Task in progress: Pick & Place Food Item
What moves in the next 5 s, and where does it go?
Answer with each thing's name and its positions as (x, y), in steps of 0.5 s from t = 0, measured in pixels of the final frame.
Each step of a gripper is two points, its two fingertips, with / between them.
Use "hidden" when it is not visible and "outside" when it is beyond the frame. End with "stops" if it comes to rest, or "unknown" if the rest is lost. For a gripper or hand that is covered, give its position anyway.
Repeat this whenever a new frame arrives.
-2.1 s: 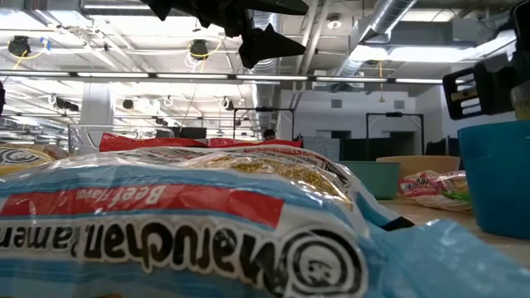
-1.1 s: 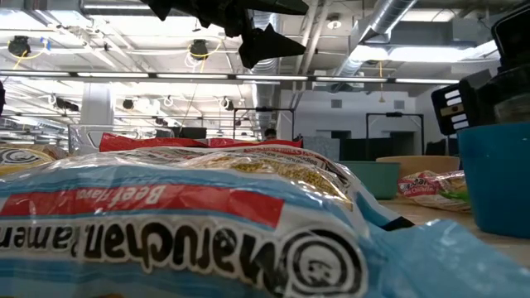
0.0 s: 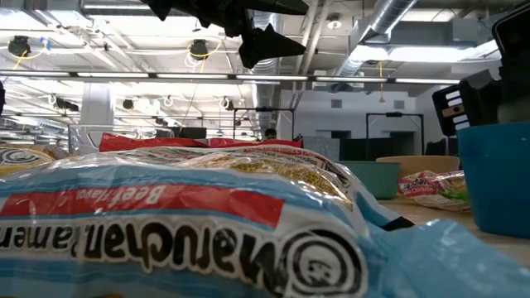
robot's left gripper: (305, 50)/(307, 12) (305, 50)/(307, 12) (305, 50)/(307, 12) (305, 50)/(307, 12) (305, 50)/(307, 12) outside outside outside (317, 17)/outside (267, 43)/(279, 29) (260, 58)/(268, 49)
robot's right gripper: outside/(484, 92) outside/(486, 82) outside/(478, 67) (460, 4)/(416, 39) outside/(401, 23) outside/(384, 12) (384, 20)/(379, 35) (383, 42)/(379, 51) (382, 54)/(378, 62) (365, 74)/(365, 80) (356, 84)/(358, 88)

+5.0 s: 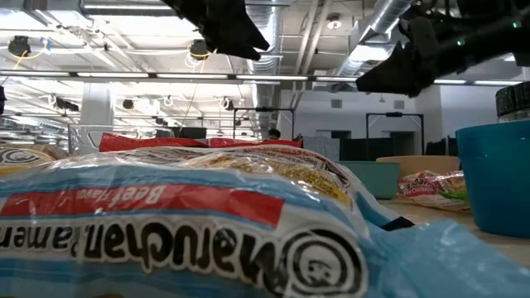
robot's left gripper: (260, 58)/(268, 49) (258, 66)/(264, 60) (271, 100)/(276, 98) (278, 145)/(282, 146) (281, 159)/(284, 160) (280, 177)/(283, 179) (282, 195)/(284, 199) (276, 200)/(277, 204) stops
robot's right gripper: (356, 84)/(358, 88) (372, 81)/(372, 84) (376, 88)/(376, 90) (377, 92)/(378, 94) stops

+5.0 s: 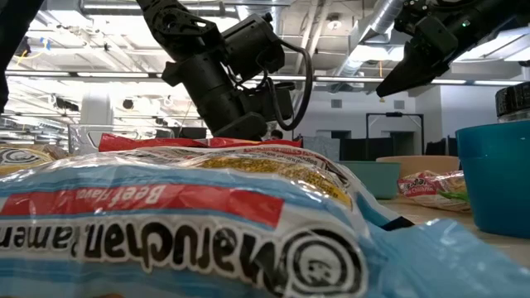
metal spoon: hidden hidden (298, 141) (306, 108) (309, 99) (312, 94) (312, 93) (312, 93) (312, 94) (322, 99) (349, 107)
robot's left gripper: (276, 201)/(276, 201) (278, 198)/(278, 199) (288, 144)/(289, 144) (299, 113)/(300, 113) (304, 103)/(304, 103) (306, 99)/(306, 99) (306, 99)/(307, 99) (306, 98)/(307, 98) (306, 99)/(307, 99) (304, 96)/(308, 96) (304, 92)/(313, 91)
robot's right gripper: (377, 92)/(378, 94) (377, 92)/(378, 94) (377, 92)/(378, 95) (372, 73)/(375, 80) (377, 69)/(380, 79) (358, 72)/(361, 82) (346, 72)/(348, 83) (337, 80)/(340, 89) (338, 81)/(338, 82) (343, 81)/(343, 81) (372, 82)/(373, 82)

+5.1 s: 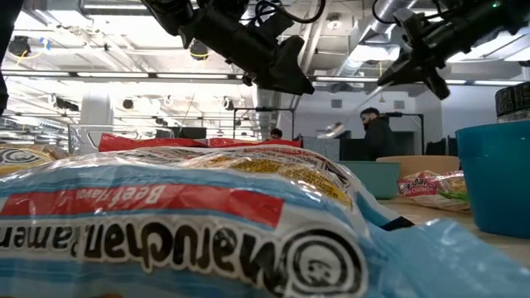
metal spoon: (355, 108) (371, 130) (373, 141) (370, 148) (369, 155) (370, 157) (370, 159) (371, 162) (374, 168) (377, 174) (377, 174)
robot's left gripper: (304, 91)/(313, 90) (305, 89)/(313, 89) (305, 89)/(313, 89) (305, 89)/(313, 89) (305, 89)/(313, 89) (305, 89)/(313, 89) (305, 89)/(313, 89) (305, 89)/(313, 89) (304, 91)/(312, 91) (284, 73)/(291, 69) (258, 70)/(262, 64)
robot's right gripper: (378, 85)/(378, 85) (392, 107)/(392, 107) (397, 125)/(397, 125) (392, 132)/(392, 132) (386, 136)/(386, 136) (384, 135)/(387, 138) (384, 135)/(387, 139) (383, 133)/(387, 137) (372, 117)/(376, 119) (368, 98)/(370, 100) (369, 101)/(371, 102)

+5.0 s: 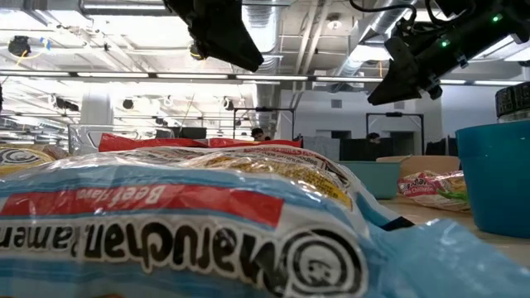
robot's left gripper: (258, 70)/(262, 64) (237, 116)/(240, 116) (244, 154)/(246, 156) (228, 187)/(228, 189) (228, 186)/(228, 189) (227, 188)/(227, 190) (229, 197)/(229, 200) (239, 193)/(242, 195) (240, 184)/(244, 185) (233, 186)/(237, 187) (232, 189)/(236, 191)

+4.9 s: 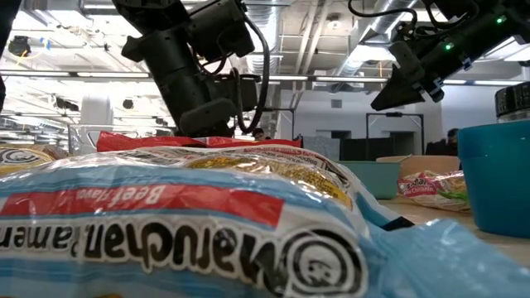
blue plastic utensil: hidden hidden hidden hidden hidden hidden hidden (316, 70) (319, 46) (320, 41) (320, 40)
robot's left gripper: (232, 189)/(235, 191) (230, 201)/(234, 204) (233, 203)/(236, 206) (238, 204)/(239, 204) (250, 181)/(251, 181) (300, 136)/(302, 136) (324, 89)/(325, 88) (329, 56)/(330, 54) (331, 22)/(332, 20) stops
robot's right gripper: (372, 106)/(374, 108) (372, 106)/(374, 107) (372, 106)/(375, 108) (372, 107)/(375, 108) (372, 106)/(375, 108) (372, 106)/(374, 107) (375, 114)/(377, 115) (360, 99)/(360, 100) (352, 65)/(352, 71) (328, 55)/(326, 72) (309, 53)/(309, 69)

